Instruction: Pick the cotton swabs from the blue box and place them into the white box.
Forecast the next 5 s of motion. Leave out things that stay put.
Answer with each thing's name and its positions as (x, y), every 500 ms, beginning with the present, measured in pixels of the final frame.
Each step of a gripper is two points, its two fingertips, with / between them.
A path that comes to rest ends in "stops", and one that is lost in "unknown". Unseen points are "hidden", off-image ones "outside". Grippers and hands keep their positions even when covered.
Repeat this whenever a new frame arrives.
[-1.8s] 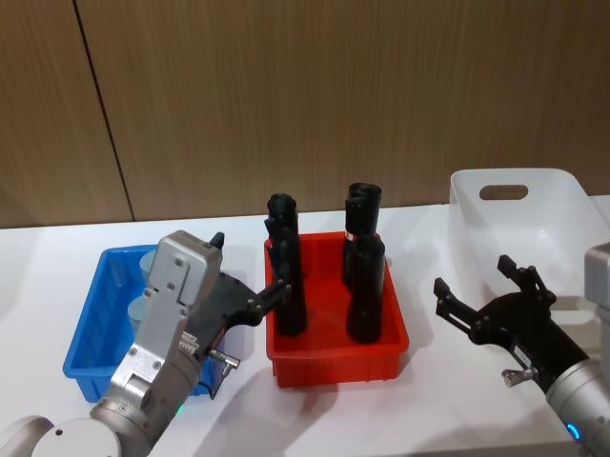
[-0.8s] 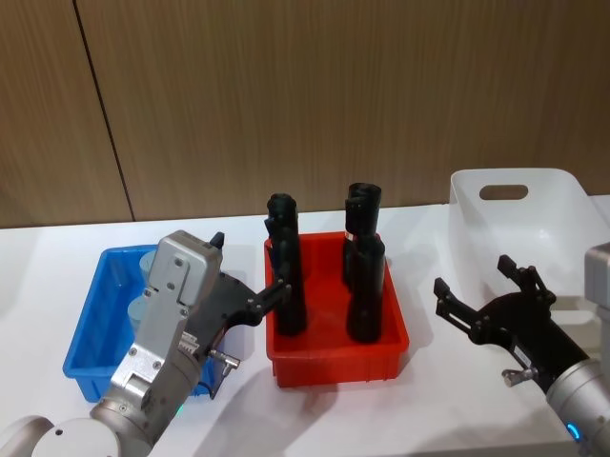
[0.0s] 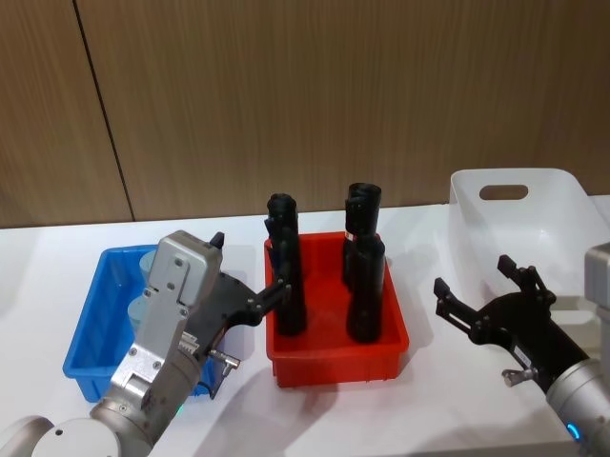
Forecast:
cotton swab jar with blue lid: (151, 327) (151, 327) (151, 327) (151, 327) (151, 327) (151, 327) (151, 327) (151, 327) (151, 327) (153, 316) (158, 299)
robot's left gripper: (219, 243)/(282, 271) (216, 245)/(277, 273) (189, 261)/(250, 283) (141, 285)/(203, 298) (109, 310)/(171, 314) (101, 314)/(161, 315) (101, 312)/(158, 314) (106, 310)/(162, 313) (116, 312)/(170, 316) (124, 315)/(174, 320) (133, 308)/(168, 314)

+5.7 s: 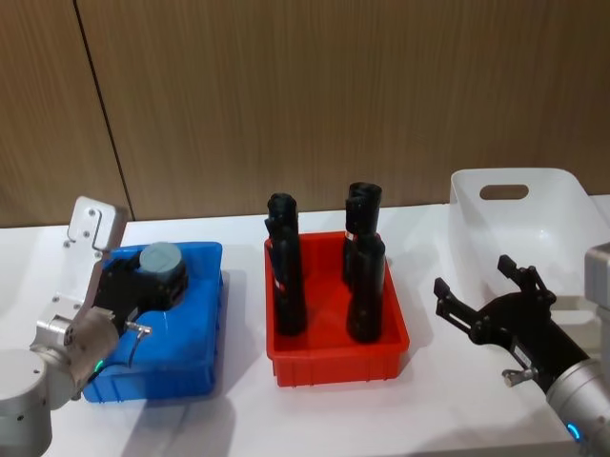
cotton swab jar with blue lid: (164, 275) (206, 252) (264, 245) (323, 240) (354, 236) (362, 234) (363, 234) stops
robot's left gripper: (142, 262)/(178, 272) (184, 237)/(219, 251) (243, 225)/(275, 243) (306, 217)/(335, 237) (337, 211)/(363, 233) (347, 209)/(372, 231) stops
robot's right gripper: (438, 281)/(499, 259) (438, 281)/(500, 259) (438, 281)/(500, 259) (438, 281)/(500, 259) (438, 281)/(499, 259) (418, 291)/(476, 263) (379, 304)/(432, 268) (364, 292)/(413, 255) (362, 272)/(411, 237) (357, 262)/(403, 230) (350, 257)/(395, 227)

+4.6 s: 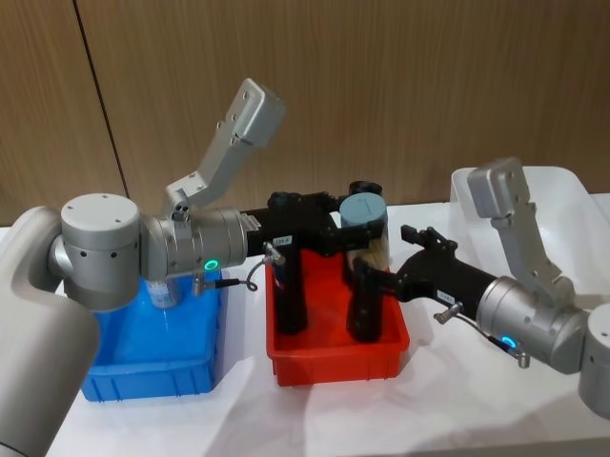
cotton swab jar with blue lid: (365, 233) (367, 232) (369, 232) (368, 240) (368, 245) (387, 245) (434, 236) (484, 226) (528, 219) (544, 250) (554, 289)
robot's right gripper: (355, 261)/(401, 229) (351, 256)/(393, 228) (350, 249)/(381, 228) (347, 244)/(377, 222) (346, 245)/(377, 223) (361, 244)/(392, 224) (409, 234)/(441, 218) (477, 211)/(511, 198) (513, 209)/(548, 198) (516, 226)/(555, 216) (515, 230)/(564, 218)

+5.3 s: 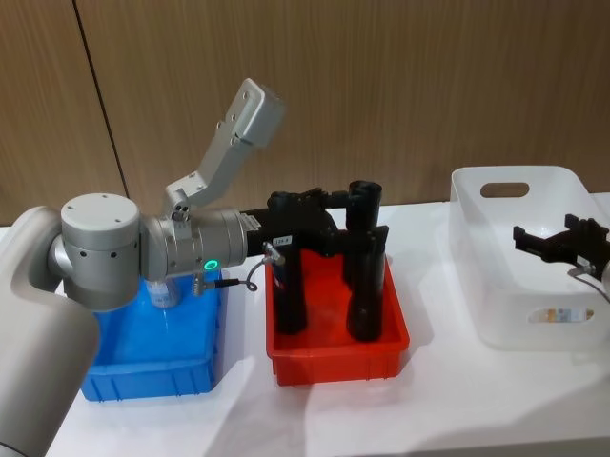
robot's left gripper: (343, 203)/(381, 237) (336, 207)/(375, 241) (308, 217)/(352, 252) (281, 225)/(331, 259) (254, 233)/(309, 265) (226, 241)/(287, 271) (220, 243)/(282, 271) stops
robot's right gripper: (515, 229)/(565, 217) (511, 233)/(560, 219) (492, 245)/(543, 229) (473, 258)/(527, 239) (452, 271)/(510, 250) (438, 281)/(500, 259) (438, 281)/(500, 259) (438, 281)/(500, 259) (438, 281)/(500, 259) (435, 282)/(495, 259) (413, 293)/(466, 269)

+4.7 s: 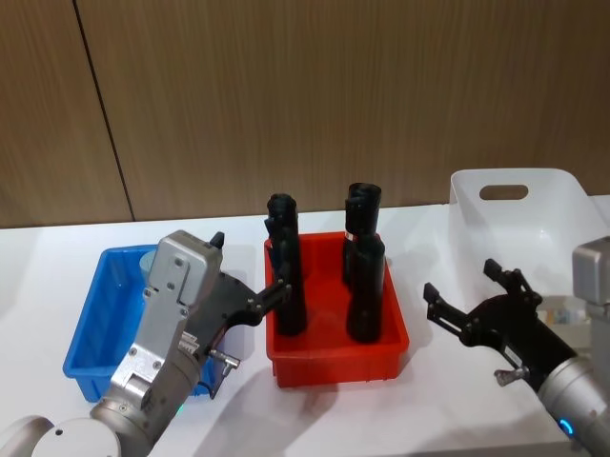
black garbage bag roll: (366, 288) (366, 288) (366, 288) (366, 288) (366, 288) (366, 288) (367, 287) (368, 283) (369, 264) (390, 209) (446, 179)
robot's right gripper: (428, 286)/(486, 263) (400, 295)/(449, 270) (381, 286)/(425, 262) (369, 277)/(412, 254) (359, 271)/(401, 249) (353, 270)/(394, 249) (348, 269)/(380, 251) (351, 263)/(370, 252) (355, 239)/(371, 230) (377, 185)/(394, 177) (426, 144)/(446, 136)

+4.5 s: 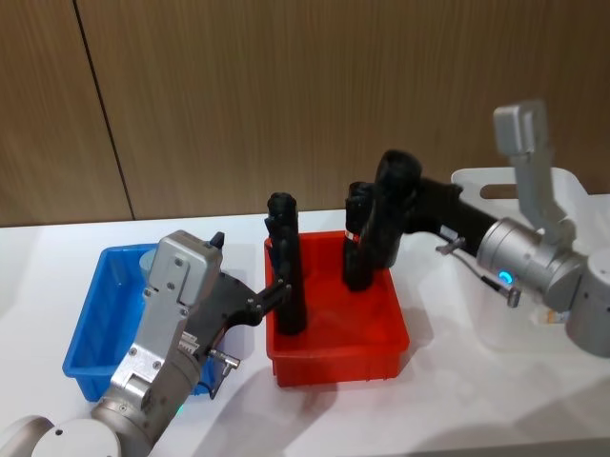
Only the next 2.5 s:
black garbage bag roll: (390, 209) (446, 179) (500, 176) (529, 232) (528, 281) (524, 280)
robot's right gripper: (377, 185)/(394, 177) (426, 144)/(446, 136) (496, 137)/(518, 130) (527, 161)/(568, 151) (531, 174)/(588, 161) (534, 176)/(591, 164)

